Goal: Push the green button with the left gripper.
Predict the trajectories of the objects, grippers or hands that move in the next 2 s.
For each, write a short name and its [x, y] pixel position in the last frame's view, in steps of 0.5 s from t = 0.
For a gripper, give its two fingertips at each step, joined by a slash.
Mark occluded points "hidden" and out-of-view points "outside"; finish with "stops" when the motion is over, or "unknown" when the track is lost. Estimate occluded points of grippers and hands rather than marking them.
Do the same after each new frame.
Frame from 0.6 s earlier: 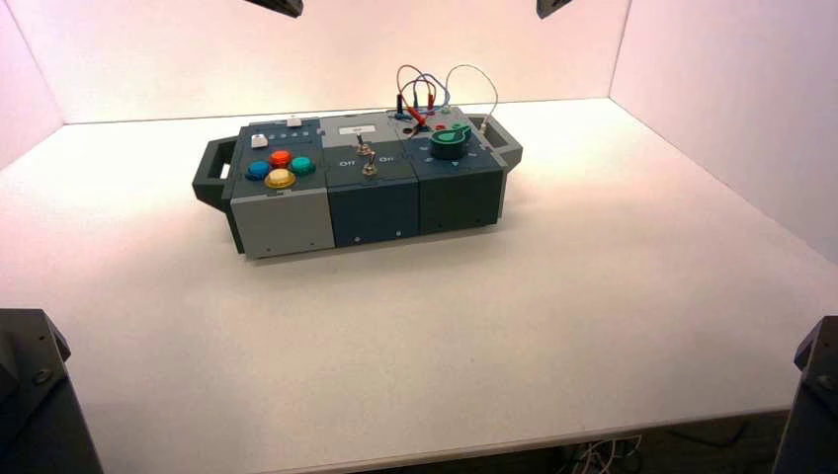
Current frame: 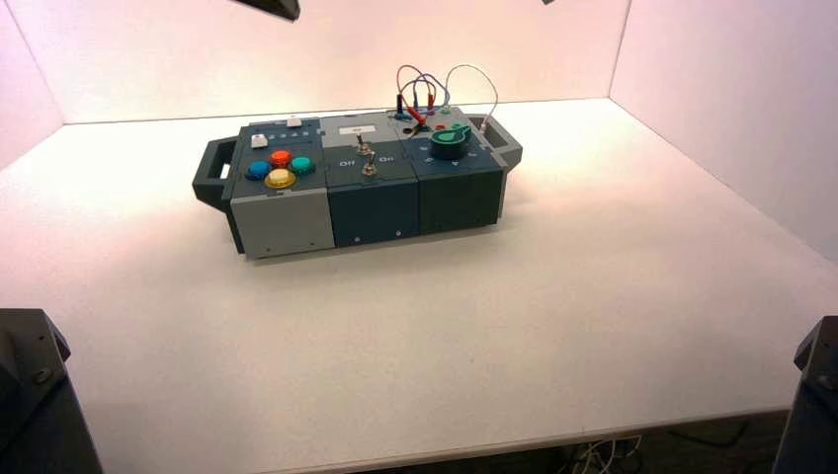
robot's left gripper: [285, 5]/[285, 5] [283, 78]/[283, 78] [299, 119]/[299, 119] [303, 145]/[303, 145] [305, 158]/[305, 158]

